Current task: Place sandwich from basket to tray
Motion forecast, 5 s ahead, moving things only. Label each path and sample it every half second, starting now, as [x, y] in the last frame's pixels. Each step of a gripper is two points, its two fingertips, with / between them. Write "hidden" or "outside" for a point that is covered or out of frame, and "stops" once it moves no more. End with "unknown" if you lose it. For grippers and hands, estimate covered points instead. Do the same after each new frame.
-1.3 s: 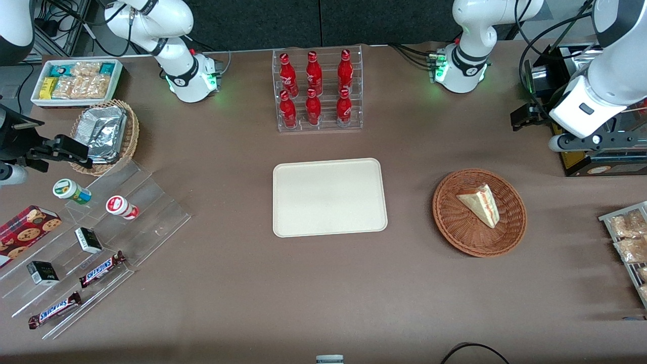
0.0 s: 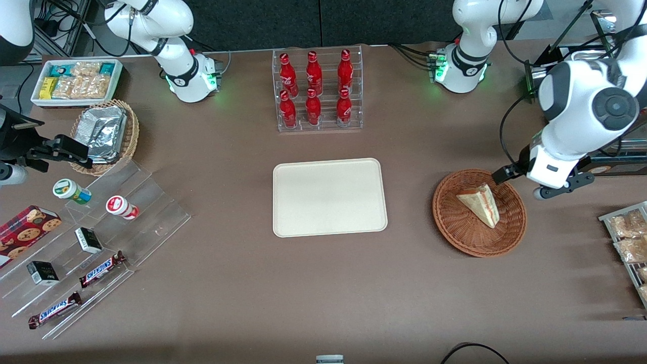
triangular sandwich: [480, 204] [480, 204] [480, 204] [480, 204] [480, 204] [482, 203] [457, 201] [410, 201] [364, 203] [338, 201] [331, 199]
gripper: [497, 182]/[526, 171] [490, 202]/[511, 185] [476, 203]/[496, 186] [472, 203]/[492, 186] [478, 200]/[488, 191] [482, 196]/[486, 192] [464, 191]/[468, 188] [404, 183]/[409, 181] [360, 189]/[365, 188] [333, 185]/[338, 185] [331, 184]/[335, 184]

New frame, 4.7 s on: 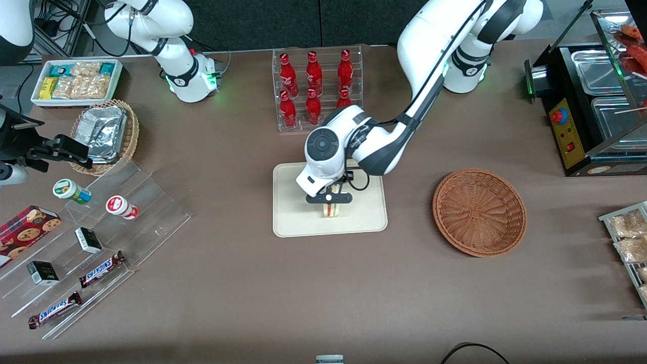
gripper: [330, 184]/[335, 184] [331, 185]/[336, 185] [333, 185]/[337, 185] [336, 187]/[340, 186] [332, 187]/[345, 186] [321, 188]/[348, 187] [334, 190]/[365, 185] [380, 202]/[412, 191] [443, 197]/[478, 187] [501, 148]/[541, 142] [515, 124]/[555, 120]

